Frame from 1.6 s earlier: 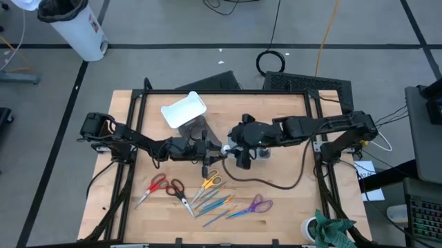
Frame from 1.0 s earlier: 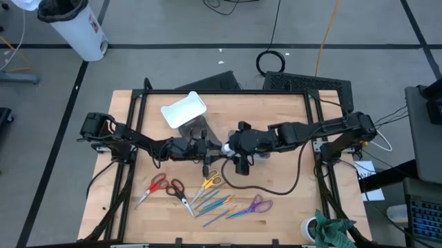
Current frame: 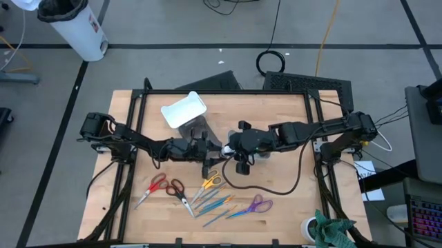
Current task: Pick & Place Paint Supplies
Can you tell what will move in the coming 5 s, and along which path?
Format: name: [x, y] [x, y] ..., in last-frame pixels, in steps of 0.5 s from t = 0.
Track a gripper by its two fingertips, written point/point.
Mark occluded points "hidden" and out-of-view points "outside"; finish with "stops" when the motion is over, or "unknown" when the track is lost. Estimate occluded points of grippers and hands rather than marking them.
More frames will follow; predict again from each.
dark paint bottle with white cap: [226, 152] [235, 149] [242, 147] [244, 149] stops
robot's right gripper: [225, 154]/[226, 148] [238, 148]/[239, 142] [240, 147]/[241, 143] [241, 149]/[242, 145] [243, 152]/[244, 147] [240, 154]/[242, 148] [242, 152]/[243, 143] [245, 175]/[244, 165] [254, 198]/[252, 188] [265, 218]/[262, 210] [265, 212]/[263, 206]

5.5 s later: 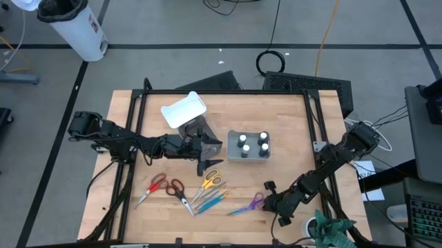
purple scissors: [253, 205] [250, 196] [238, 167] [234, 159] [231, 153] [229, 148] [221, 136] [203, 110] [191, 99] [188, 101] [186, 103]
robot's left gripper: [223, 143]/[224, 160] [223, 143]/[225, 158] [225, 142]/[228, 157] [223, 140]/[226, 154] [225, 144]/[227, 158] [223, 147]/[224, 153] [220, 133]/[220, 134] [201, 109]/[201, 109] [189, 101]/[189, 101] [185, 103]/[186, 104] [183, 104]/[184, 105]
robot's right gripper: [264, 209]/[264, 208] [260, 200]/[260, 199] [249, 168]/[249, 168] [243, 153]/[243, 153] [240, 152]/[240, 152] [237, 150]/[237, 150] [235, 154]/[236, 150] [241, 158]/[242, 149] [241, 153]/[242, 145] [242, 148]/[243, 141] [242, 148]/[243, 141]

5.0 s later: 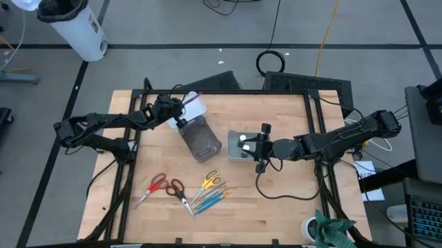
purple scissors: [186, 103] [185, 103] [185, 104] [185, 105] [186, 107] [185, 108] [183, 110] [181, 112] stops
white plastic container: [184, 110] [183, 110] [183, 110] [182, 110] [182, 111] [182, 111] [180, 112] [178, 114] [176, 115] stops
robot's left gripper: [183, 104]/[184, 105] [179, 100]/[185, 107] [183, 93]/[191, 102] [190, 93]/[197, 99] [190, 98]/[195, 103] [193, 103]/[193, 103] [193, 105]/[194, 106] [192, 109]/[192, 109] [188, 114]/[189, 114] [186, 111]/[189, 114] [184, 102]/[191, 111]

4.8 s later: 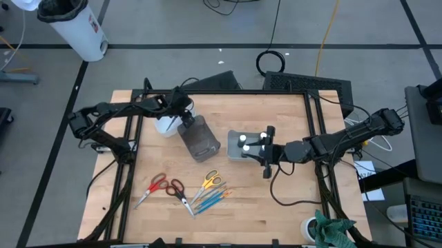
red scissors: [153, 188] [153, 188] [153, 188] [153, 188] [153, 188] [153, 188] [153, 188] [154, 187] [167, 176] [179, 136] [176, 116]
robot's left gripper: [185, 106]/[191, 113] [185, 99]/[192, 108] [164, 108]/[173, 116] [159, 134]/[167, 141] [155, 167]/[161, 177] [149, 166]/[156, 176] [155, 171]/[159, 177] [159, 174]/[160, 174] [171, 164]/[171, 164] [180, 123]/[181, 123] [166, 90]/[166, 90]
robot's right gripper: [245, 153]/[246, 145] [245, 153]/[246, 145] [245, 153]/[246, 145] [246, 155]/[246, 147] [245, 155]/[246, 147] [247, 164]/[247, 155] [248, 167]/[248, 159] stops

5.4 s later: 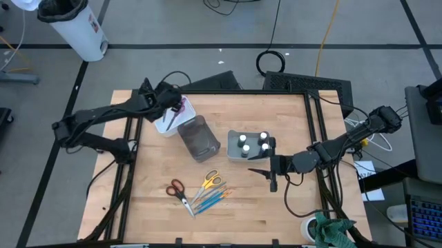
red scissors: [171, 105] [170, 108] [170, 112] stops
robot's left gripper: [164, 89]/[164, 90] [166, 90]/[166, 90] [168, 93]/[169, 94] [170, 94]/[171, 95] [172, 96]/[177, 101] [171, 96]/[180, 104] [174, 93]/[183, 102] [190, 125]/[192, 137] [193, 158]/[190, 171] [184, 170]/[182, 183] [180, 170]/[177, 183]

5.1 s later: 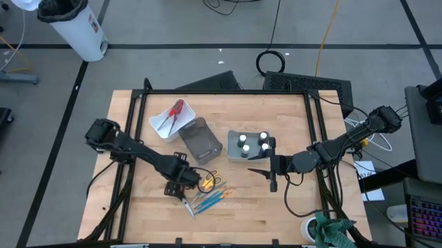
black and red scissors: [180, 195] [180, 194] [180, 192] [180, 191] [180, 191] [182, 187] [184, 187] [184, 188] [183, 182] [182, 171] [181, 161]
robot's left gripper: [177, 169]/[174, 182] [173, 151]/[170, 163] [163, 166]/[165, 179] [168, 173]/[170, 187] [165, 172]/[167, 185] [171, 161]/[174, 172] [179, 166]/[184, 178] [192, 186]/[193, 200] [191, 186]/[191, 198] [188, 189]/[189, 189] [192, 180]/[192, 180]

